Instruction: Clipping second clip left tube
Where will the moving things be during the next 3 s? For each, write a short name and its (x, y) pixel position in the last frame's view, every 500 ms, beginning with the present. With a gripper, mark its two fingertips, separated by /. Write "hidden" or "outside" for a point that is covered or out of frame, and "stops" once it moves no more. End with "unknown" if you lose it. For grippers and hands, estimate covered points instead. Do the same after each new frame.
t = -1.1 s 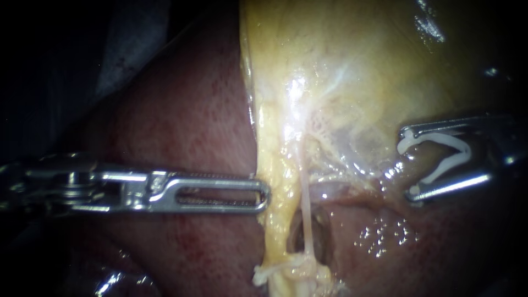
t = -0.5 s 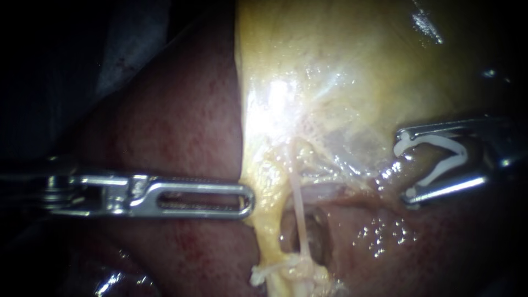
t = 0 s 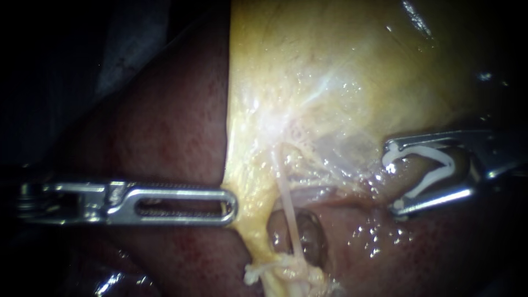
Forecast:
white surgical clip: (419, 175) (351, 219) (306, 243) (282, 254) (259, 265) (256, 263) (254, 262)
right gripper: (386, 146)/(393, 214) (320, 191)/(323, 258) (277, 218)/(280, 279) (251, 233)/(254, 287) (234, 246)/(242, 293) (232, 255)/(236, 280) (230, 260)/(232, 273)

